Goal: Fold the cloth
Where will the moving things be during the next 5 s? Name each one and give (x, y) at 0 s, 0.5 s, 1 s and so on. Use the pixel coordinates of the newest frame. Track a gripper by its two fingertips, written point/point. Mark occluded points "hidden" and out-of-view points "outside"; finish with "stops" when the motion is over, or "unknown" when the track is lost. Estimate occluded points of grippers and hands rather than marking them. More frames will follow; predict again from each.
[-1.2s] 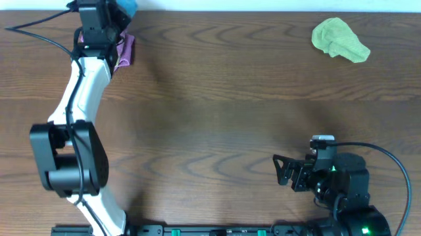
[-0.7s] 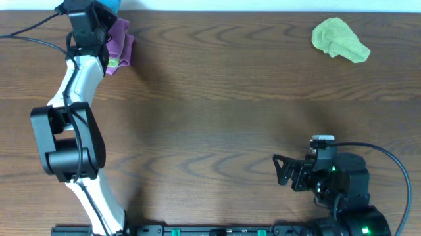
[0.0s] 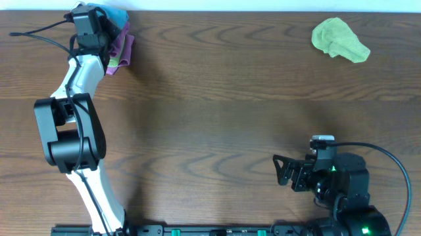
blue cloth: (108, 22) (109, 28) (108, 30) (108, 30) (108, 30) (108, 31) (107, 32) (105, 33) stops
robot's left gripper: (109, 25)/(109, 25) (109, 41)/(110, 40) (104, 51)/(114, 41) (92, 44)/(107, 29) (91, 47)/(106, 32) (90, 14)/(91, 14) (102, 29)/(103, 29) (98, 38)/(100, 37) (83, 39)/(109, 25) (91, 78)/(121, 66) (84, 111)/(119, 100)

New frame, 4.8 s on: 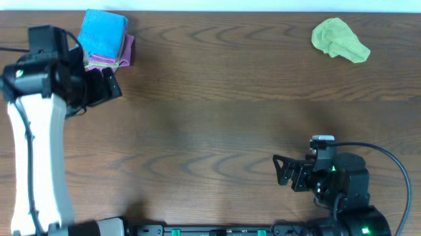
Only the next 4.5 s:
robot's left gripper: (90, 100)/(122, 87) (89, 136)/(123, 126) (100, 157)/(132, 152) (106, 167)/(138, 165) stops
robot's right gripper: (274, 157)/(304, 157) (274, 157)/(304, 157) (274, 157)/(304, 157) (274, 157)/(304, 157) (274, 157)/(304, 157) (274, 157)/(304, 157) (284, 158)/(317, 155) (287, 167)/(320, 161) stops

